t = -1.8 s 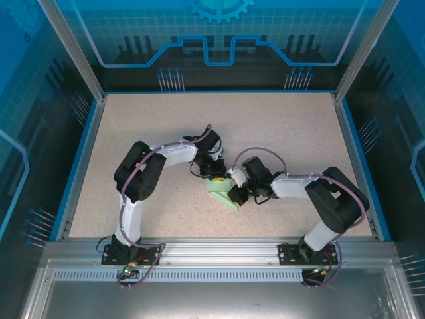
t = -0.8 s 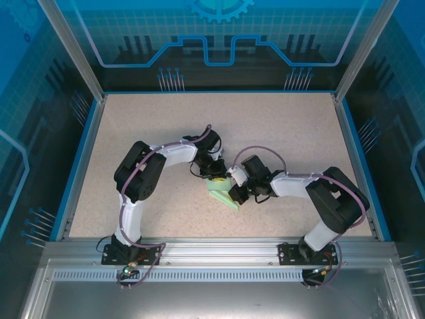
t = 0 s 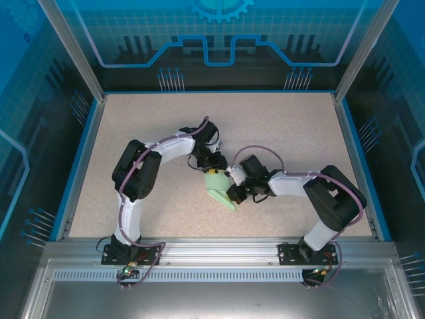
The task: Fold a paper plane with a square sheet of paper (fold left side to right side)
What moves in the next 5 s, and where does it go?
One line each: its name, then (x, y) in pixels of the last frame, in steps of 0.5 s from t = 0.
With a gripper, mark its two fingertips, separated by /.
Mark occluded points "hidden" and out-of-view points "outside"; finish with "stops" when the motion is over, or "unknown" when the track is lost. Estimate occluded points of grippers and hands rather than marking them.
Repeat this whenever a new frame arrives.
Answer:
robot's left gripper: (217, 172)/(224, 171) (208, 184)/(212, 183) (217, 192)/(220, 191) (216, 195)/(219, 194) stops
robot's right gripper: (228, 195)/(228, 195) (227, 195)/(228, 195) (227, 196)/(227, 196) (226, 196)/(226, 196) (226, 196)/(226, 195) (226, 191)/(232, 187) (222, 209)/(226, 208) (223, 210)/(227, 209) (224, 211)/(228, 210) (234, 215)/(234, 215) (227, 207)/(227, 207)

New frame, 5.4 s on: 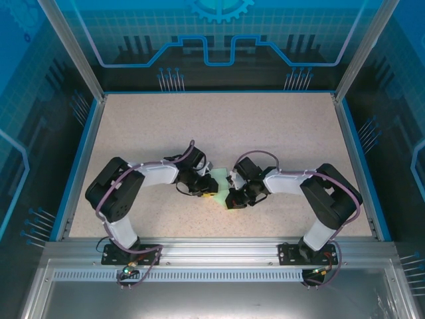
robot's left gripper: (213, 194)/(217, 193) (218, 199)/(219, 199) (220, 204)/(222, 203) (221, 204)/(222, 204) (219, 203)/(220, 202) (217, 201)/(218, 201) (209, 195)/(209, 195) (198, 189)/(199, 189) (214, 197)/(215, 197) (217, 196)/(218, 196) (218, 196)/(219, 196)
robot's right gripper: (228, 208)/(228, 208) (228, 208)/(228, 208) (228, 208)/(228, 208) (228, 208)/(228, 208) (229, 208)/(229, 208) (229, 208)/(229, 208) (228, 206)/(228, 206) (228, 205)/(228, 205) (228, 206)/(228, 206) (230, 206)/(230, 206) (239, 211)/(239, 211)

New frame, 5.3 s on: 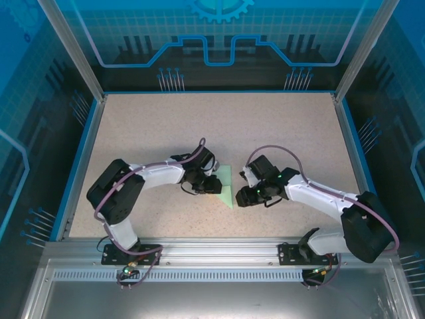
robot's left gripper: (214, 192)/(219, 192) (201, 189)/(210, 187) (206, 190)/(214, 188) (211, 187)/(215, 186) (215, 183)/(219, 181) (216, 182)/(219, 180) (217, 179)/(220, 178) (218, 179)/(220, 177) (218, 179)/(221, 177) (214, 179)/(220, 176) (209, 183)/(215, 180)
robot's right gripper: (239, 202)/(246, 200) (230, 192)/(240, 188) (228, 196)/(238, 190) (224, 204)/(235, 195) (219, 203)/(229, 193) (218, 199)/(227, 190) (223, 204)/(233, 194) (222, 202)/(232, 193) (227, 200)/(230, 197) (231, 199)/(231, 199) (234, 199)/(234, 199)

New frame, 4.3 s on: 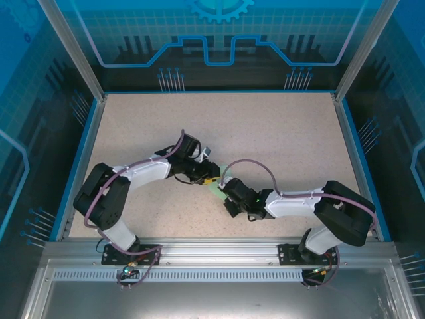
robot's left gripper: (215, 180)/(221, 177) (211, 180)/(218, 176) (209, 188)/(215, 185) (217, 186)/(223, 183) stops
robot's right gripper: (229, 199)/(230, 199) (234, 198)/(234, 198) (234, 200)/(234, 200) (232, 201)/(232, 201) (232, 202)/(232, 202) (231, 198)/(236, 196) (229, 191)/(234, 191) (229, 191)/(229, 191) (233, 191)/(233, 191) stops

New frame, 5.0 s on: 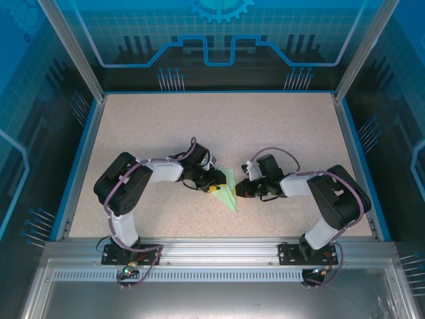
robot's left gripper: (219, 189)/(226, 185) (219, 189)/(226, 185) (219, 189)/(225, 185) (221, 182)/(226, 180) (230, 182)/(234, 180) (227, 186)/(230, 184) stops
robot's right gripper: (234, 192)/(234, 192) (234, 191)/(234, 191) (234, 192)/(234, 192) (234, 192)/(234, 192) (234, 192)/(234, 192) (233, 192)/(233, 192) (234, 188)/(238, 188) (228, 200)/(231, 200) (228, 204)/(232, 204) (231, 207)/(234, 207) (237, 214)/(241, 214)

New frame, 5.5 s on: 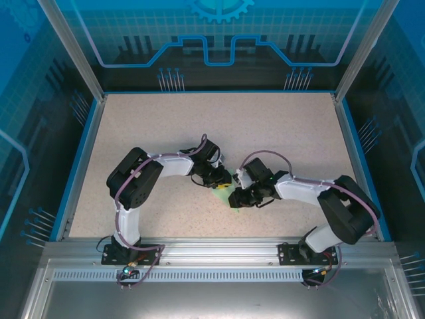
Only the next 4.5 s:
robot's left gripper: (226, 186)/(230, 185) (226, 186)/(230, 185) (226, 186)/(230, 185) (226, 186)/(230, 185) (226, 186)/(230, 185) (226, 186)/(230, 185) (223, 180)/(226, 179) (217, 169)/(221, 168) (213, 159)/(217, 158) (225, 182)/(229, 181)
robot's right gripper: (230, 205)/(233, 205) (231, 207)/(234, 207) (233, 209)/(237, 209) (240, 211)/(243, 210) (231, 207)/(233, 207) stops

